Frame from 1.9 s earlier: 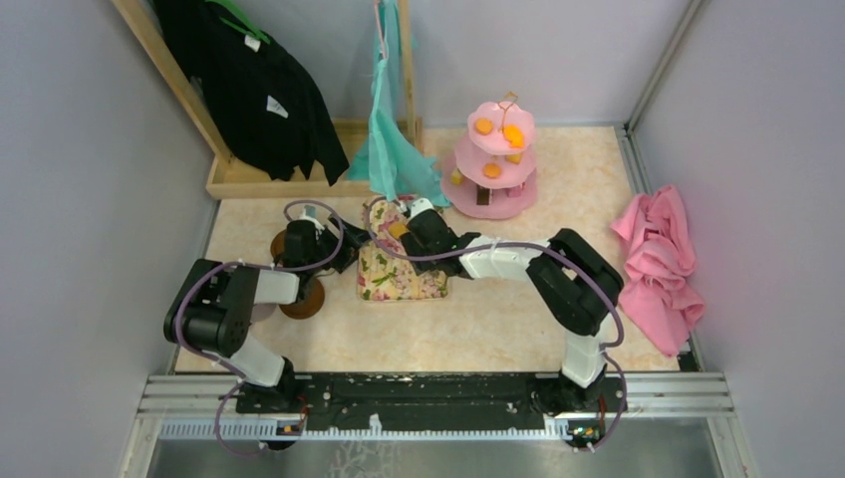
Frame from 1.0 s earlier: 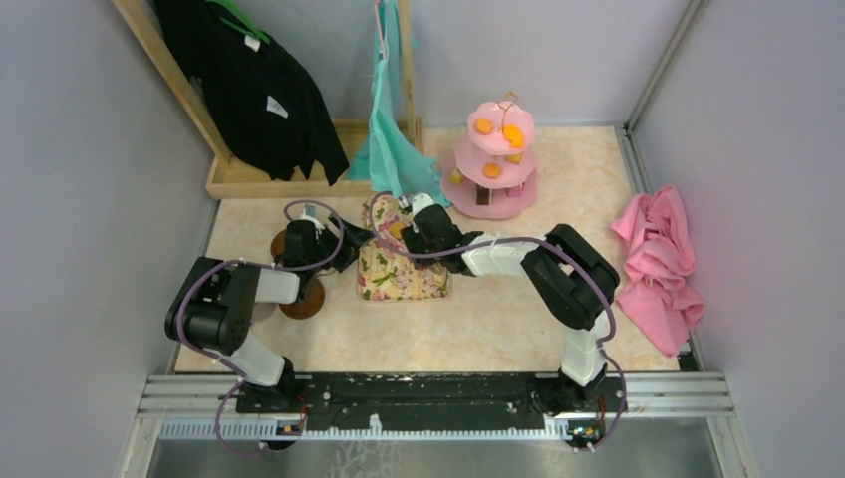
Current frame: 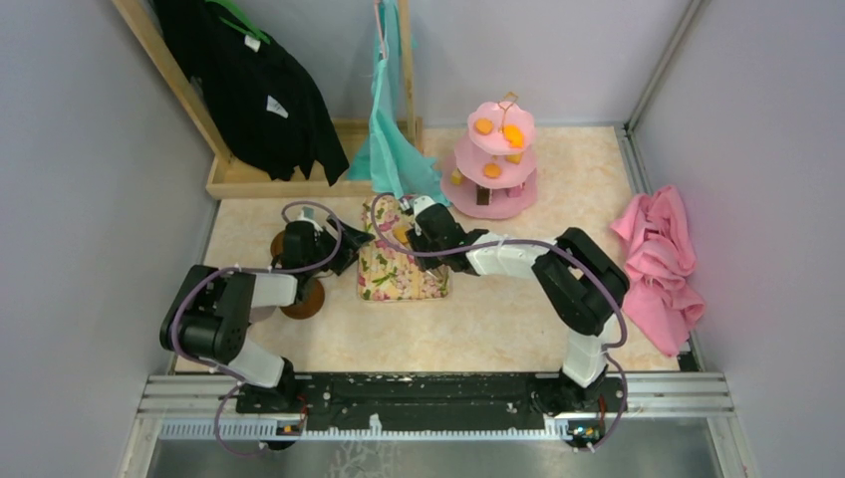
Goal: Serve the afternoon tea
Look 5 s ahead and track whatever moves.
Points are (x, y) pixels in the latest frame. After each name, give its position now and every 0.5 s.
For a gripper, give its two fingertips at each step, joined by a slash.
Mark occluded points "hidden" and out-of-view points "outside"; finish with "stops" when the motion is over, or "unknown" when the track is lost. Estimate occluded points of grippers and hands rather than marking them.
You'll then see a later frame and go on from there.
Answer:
round orange biscuit: (401, 232) (406, 231) (429, 225) (461, 218) hidden hidden hidden hidden hidden hidden hidden
pink tongs: hidden hidden hidden (470, 251) (468, 238) (465, 223) (463, 208) (461, 194) (464, 186) (468, 178) (468, 175)
robot's right gripper: (418, 259)/(427, 254) (421, 259)/(431, 254) (435, 246)/(446, 243) (461, 252)/(473, 250) (468, 246)/(480, 245) (459, 218)/(471, 219) (458, 200)/(469, 202) (458, 195)/(469, 197) (460, 183)/(471, 186) (468, 173)/(478, 176) (466, 168)/(476, 171)

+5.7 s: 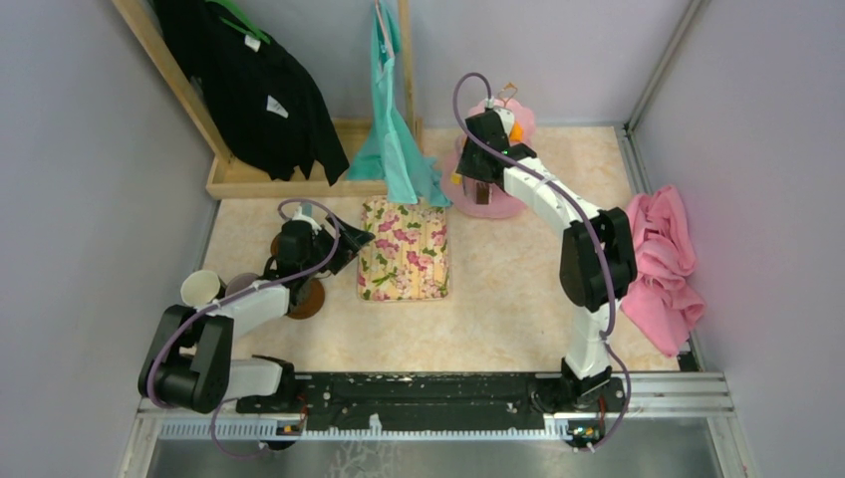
robot's right gripper: (463, 168)/(475, 172) (462, 168)/(476, 172) (462, 167)/(474, 171) (461, 168)/(473, 172) (465, 169)/(470, 171) (468, 183)/(472, 184) (452, 199)/(465, 197) (442, 201)/(455, 196) (433, 191)/(445, 185) (433, 196)/(440, 192) (434, 196)/(437, 194)

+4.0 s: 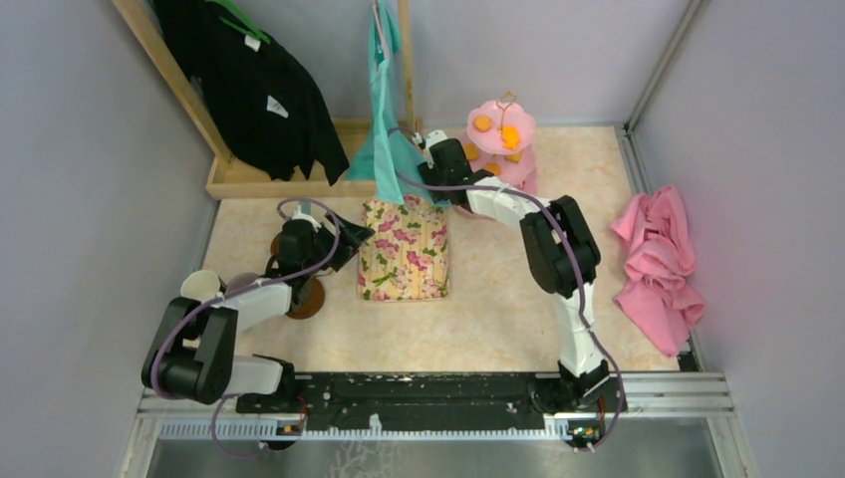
pink tongs: hidden hidden hidden hidden hidden (463, 240) (452, 259) (427, 280) (412, 275) stops
robot's left gripper: (358, 248)/(373, 231) (358, 246)/(373, 230) (358, 247)/(372, 230) (358, 247)/(373, 231) (358, 246)/(372, 229) (354, 247)/(369, 230) (348, 254)/(364, 237) (344, 262)/(361, 245) (344, 269)/(361, 252) stops
robot's right gripper: (433, 191)/(445, 185) (433, 196)/(440, 192) (434, 196)/(437, 194) (436, 192)/(438, 191) (438, 187)/(438, 187) (450, 208)/(450, 208) (442, 239)/(442, 239) (402, 260)/(402, 260) (387, 259)/(394, 257) (394, 266)/(407, 261) (413, 274)/(427, 269)

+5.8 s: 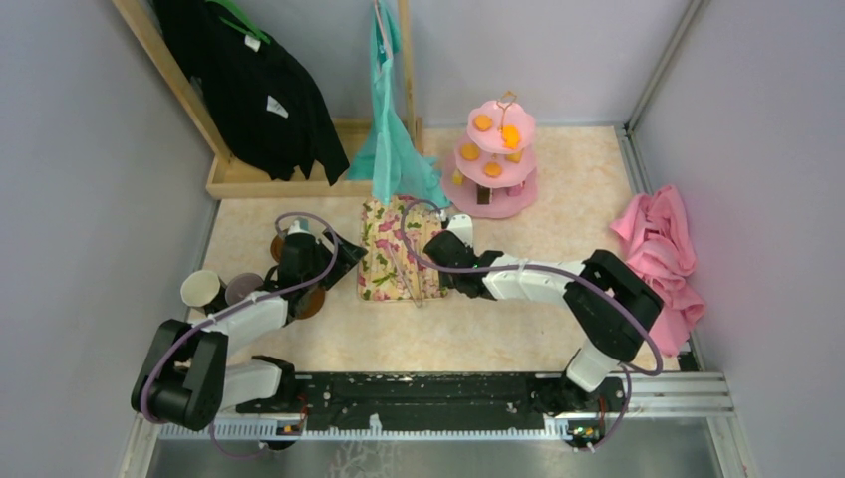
brown wooden saucer: (302, 297) (302, 297) (302, 297) (302, 297) (302, 297) (302, 297) (302, 297) (301, 299) (305, 312) (333, 322) (360, 332)
robot's left gripper: (348, 267)/(366, 251) (347, 263)/(365, 246) (337, 257)/(355, 240) (321, 251)/(338, 232) (293, 219)/(312, 200) (266, 198)/(287, 178) stops
robot's right gripper: (446, 273)/(456, 272) (444, 272)/(448, 272) (438, 266)/(442, 265) (435, 266)/(443, 264) (416, 264)/(429, 258) (347, 271)/(347, 271) (310, 286)/(310, 286) (303, 307)/(303, 307) (314, 324)/(314, 324) (338, 333)/(338, 333) (372, 331)/(372, 331)

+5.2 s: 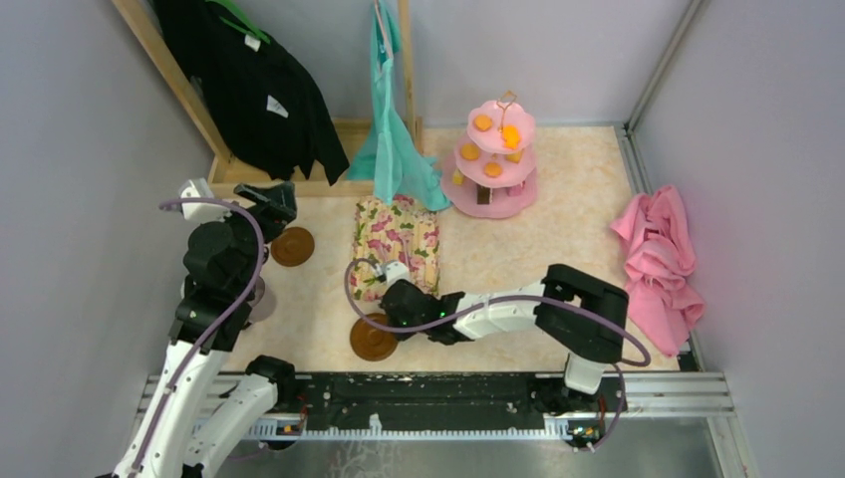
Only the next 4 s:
brown wooden saucer: (374, 337) (421, 324) (470, 318) (517, 305) (544, 296) (552, 292) stops
robot's left gripper: (267, 201)/(290, 183) (279, 210)/(301, 193) (297, 223)/(319, 206) (309, 233)/(329, 216) (314, 244)/(335, 224) (313, 248)/(322, 225) (302, 238)/(303, 231) (292, 249)/(292, 249) (294, 256)/(294, 256)
robot's right gripper: (391, 325)/(391, 325) (435, 315)/(435, 315) (488, 308)/(488, 308) (537, 300)/(537, 300) (565, 280)/(565, 280) (566, 262)/(566, 262) (563, 257)/(563, 257) (562, 251)/(563, 252) (563, 246)/(563, 246)

